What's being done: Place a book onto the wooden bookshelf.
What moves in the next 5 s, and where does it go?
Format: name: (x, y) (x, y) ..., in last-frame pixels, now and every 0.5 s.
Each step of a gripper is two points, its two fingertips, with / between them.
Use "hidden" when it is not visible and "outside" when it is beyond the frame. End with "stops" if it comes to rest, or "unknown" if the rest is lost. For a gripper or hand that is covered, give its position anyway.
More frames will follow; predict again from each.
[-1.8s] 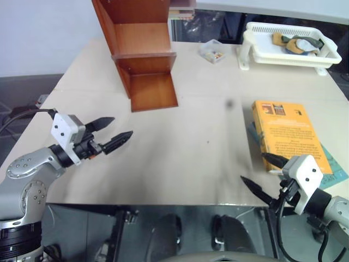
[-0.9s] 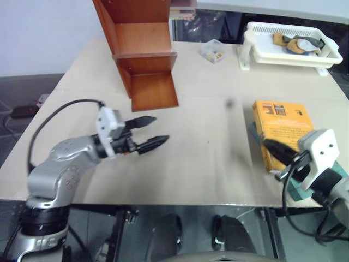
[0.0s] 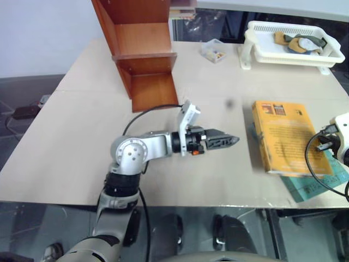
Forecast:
orange book: (288, 138) (282, 137) (279, 137) (280, 137) (278, 136) (280, 137) (281, 138) (282, 139) (283, 139) (286, 140) (288, 140)
left gripper: (229, 135)/(239, 139) (219, 134)/(225, 151) (214, 132)/(221, 149) (228, 129)/(237, 131) (246, 128)/(255, 124) (249, 128)/(259, 124) (245, 123)/(256, 119) (241, 120)/(252, 116) (244, 123)/(256, 118) (254, 131)/(265, 125) (260, 136)/(268, 130)
right gripper: (316, 147)/(318, 138) (309, 147)/(311, 138) (309, 145)/(319, 137) (295, 157)/(321, 145) (264, 168)/(297, 152) (266, 154)/(297, 140) (312, 137)/(334, 128) outside (341, 158)/(348, 136) (331, 157)/(346, 135) (323, 157)/(344, 134)

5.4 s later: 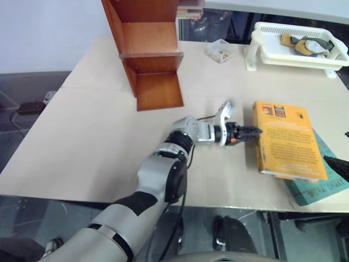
orange book: (288, 140) (291, 141) (291, 141) (292, 141) (292, 141) (291, 141) (286, 140) (276, 136) (267, 134) (269, 134) (270, 135)
teal book: (303, 158) (303, 158) (303, 158) (303, 158) (302, 157) (302, 156) (299, 155) (291, 153) (284, 152) (286, 153) (287, 153)
left gripper: (257, 136)/(263, 131) (260, 136)/(264, 132) (260, 136)/(265, 132) (262, 136)/(265, 133) (237, 129)/(241, 137) (218, 125)/(223, 141) (217, 128)/(222, 145) (215, 129)/(220, 147) (211, 129)/(217, 144) (215, 126)/(221, 132) (233, 127)/(238, 125)
right gripper: (323, 156)/(345, 134) (322, 155)/(345, 132) (319, 155)/(341, 132) (316, 153)/(339, 133) (319, 149)/(330, 136) (323, 147)/(325, 138) (328, 153)/(331, 144) (326, 161)/(327, 152) (319, 152)/(325, 143) (310, 152)/(331, 139) (287, 169)/(313, 146)

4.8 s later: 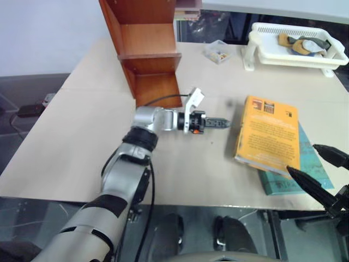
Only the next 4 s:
orange book: (269, 135) (270, 135) (265, 128) (257, 118) (241, 84) (210, 41) (172, 28) (158, 45) (152, 48)
teal book: (286, 153) (287, 153) (288, 154) (287, 154) (284, 152) (286, 153) (287, 153) (285, 152) (280, 150)
left gripper: (227, 125)/(231, 124) (240, 130)/(249, 126) (238, 126)/(246, 121) (231, 120)/(238, 115) (216, 95)/(220, 88) (190, 46)/(191, 36) (163, 32)/(164, 15) (148, 47)/(150, 27) (142, 52)/(143, 32)
right gripper: (286, 166)/(312, 145) (289, 173)/(314, 147) (287, 169)/(312, 144) (284, 165)/(310, 141) (277, 158)/(302, 133) (263, 143)/(283, 119) (251, 133)/(267, 110) (253, 118)/(272, 94) (260, 99)/(284, 75)

